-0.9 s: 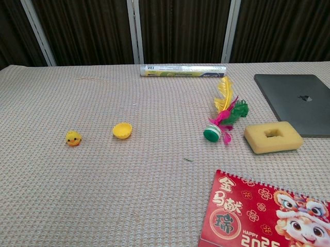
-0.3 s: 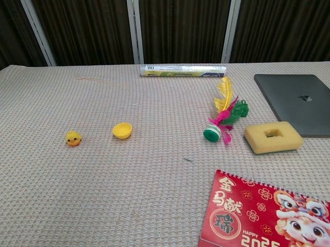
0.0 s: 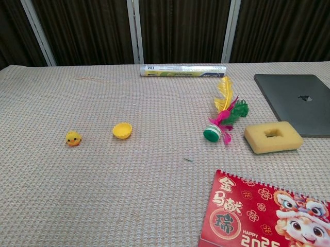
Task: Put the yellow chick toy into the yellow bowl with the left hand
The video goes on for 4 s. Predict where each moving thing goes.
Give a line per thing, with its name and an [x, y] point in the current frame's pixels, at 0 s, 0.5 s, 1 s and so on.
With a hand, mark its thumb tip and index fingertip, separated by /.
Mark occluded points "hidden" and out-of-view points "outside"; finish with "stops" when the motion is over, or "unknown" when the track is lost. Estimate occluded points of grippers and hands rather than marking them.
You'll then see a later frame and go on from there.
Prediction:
yellow chick toy: [73, 138] [73, 138] [73, 138] [73, 138] [73, 139] [86, 127] [112, 123] [123, 127] [122, 128]
left robot hand: outside outside [45, 133]/[52, 111] [61, 141]/[66, 123] [72, 146]/[75, 131] [87, 133]/[87, 119] [113, 129]/[113, 116] [124, 133]/[126, 115] [106, 119]/[110, 96]

